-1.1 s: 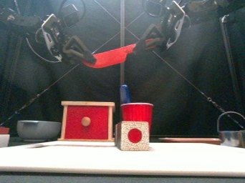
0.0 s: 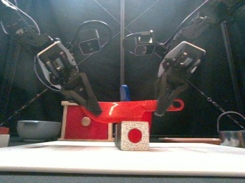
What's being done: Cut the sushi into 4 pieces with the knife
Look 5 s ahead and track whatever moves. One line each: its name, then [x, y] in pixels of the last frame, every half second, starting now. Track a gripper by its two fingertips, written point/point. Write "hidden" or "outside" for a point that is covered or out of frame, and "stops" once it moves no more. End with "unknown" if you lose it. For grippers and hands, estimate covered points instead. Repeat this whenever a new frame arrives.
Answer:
red plastic knife: [129, 110] [131, 112] [132, 124] [133, 129] [133, 112] [134, 106] [136, 115] [138, 124] [140, 133] [138, 120] [139, 108]
robot's left gripper: [92, 99]/[91, 98] [89, 105]/[88, 104] [85, 132]/[84, 132] [92, 126]/[91, 126] [97, 100]/[96, 99] [90, 87]/[90, 85] [92, 102]/[91, 101] [86, 118]/[85, 118] [91, 132]/[91, 131] [94, 113]/[94, 112] [88, 90]/[87, 89]
robot's right gripper: [158, 106]/[158, 106] [160, 112]/[160, 112] [167, 131]/[166, 131] [161, 129]/[160, 129] [160, 108]/[160, 108] [165, 88]/[164, 89] [169, 101]/[168, 102] [172, 120]/[171, 120] [173, 130]/[172, 130] [166, 113]/[166, 114] [173, 96]/[172, 97]

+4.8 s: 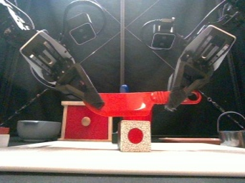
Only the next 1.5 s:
red plastic knife: [138, 103] [140, 115] [143, 127] [144, 134]
robot's left gripper: [90, 91]/[89, 90] [87, 101]/[85, 99] [82, 124]/[81, 123] [92, 130]/[92, 130]
robot's right gripper: [171, 98]/[170, 99] [176, 107]/[175, 108] [182, 126]/[181, 126] [178, 129]/[177, 130]

